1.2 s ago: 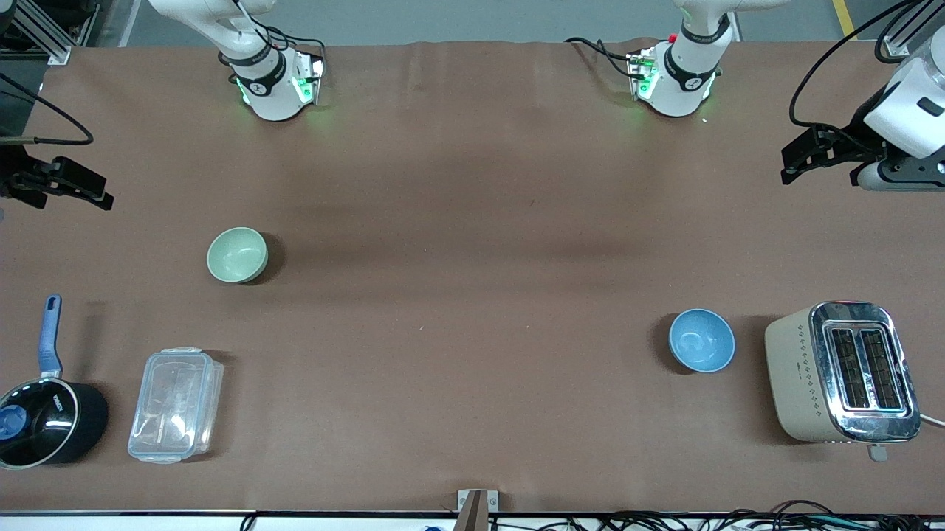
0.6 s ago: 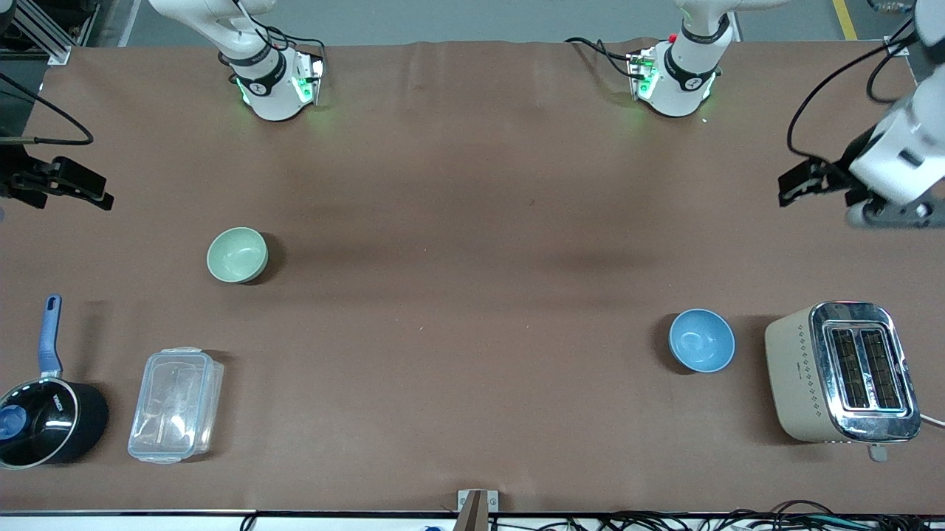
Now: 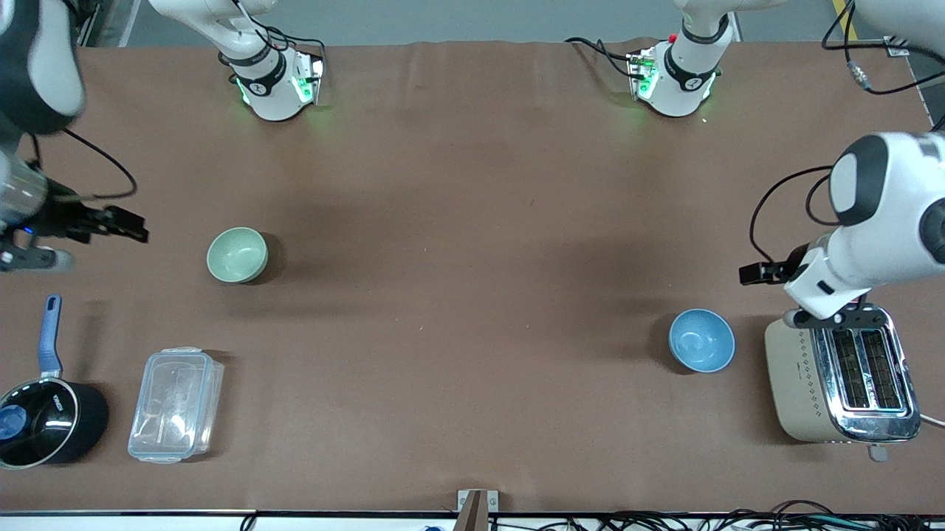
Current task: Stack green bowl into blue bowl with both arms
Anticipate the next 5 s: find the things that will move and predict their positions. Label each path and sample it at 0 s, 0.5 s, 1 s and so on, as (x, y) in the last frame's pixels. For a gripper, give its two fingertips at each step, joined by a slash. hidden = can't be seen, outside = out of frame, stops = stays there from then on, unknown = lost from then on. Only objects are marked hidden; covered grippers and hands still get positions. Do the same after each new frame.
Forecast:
green bowl: (236, 255) (236, 255) (236, 255) (238, 253) (237, 246) (246, 241) (277, 244) (327, 249) (395, 257) (430, 260) (445, 262)
blue bowl: (701, 341) (701, 341) (701, 341) (688, 340) (622, 332) (536, 309) (475, 281) (447, 267) stops
robot's left gripper: (745, 281)/(794, 280) (708, 311)/(750, 310) (707, 328)/(741, 326) (712, 333)/(717, 332) (645, 329)/(648, 328) (530, 288)/(533, 287) (471, 257)/(474, 256) (470, 287)/(492, 275) (616, 308)/(661, 289) (732, 272)/(786, 255) (773, 238)/(835, 229)
robot's right gripper: (94, 240)/(146, 239) (161, 259)/(203, 256) (193, 255)/(230, 253) (207, 257)/(230, 256) (215, 256)/(219, 255) (191, 237)/(194, 237) (229, 233)/(232, 234) (285, 248)/(288, 249) (366, 253)/(369, 254) (408, 257)/(410, 257) (417, 257)/(419, 257)

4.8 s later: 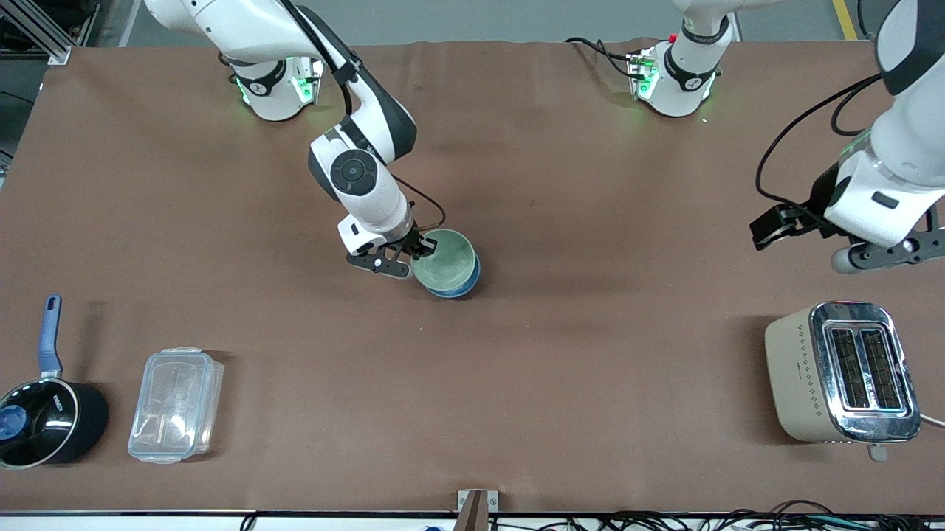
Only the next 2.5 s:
robot's left gripper: (760, 244)/(820, 233) (776, 233)/(838, 225) (780, 235)/(843, 228) (793, 229)/(858, 222) (808, 203)/(872, 196) (803, 197)/(869, 193)
robot's right gripper: (416, 255)/(418, 256) (418, 259)/(421, 259) (407, 257)/(431, 263) (264, 243)/(313, 252) (69, 191)/(132, 196) (58, 193)/(122, 196)

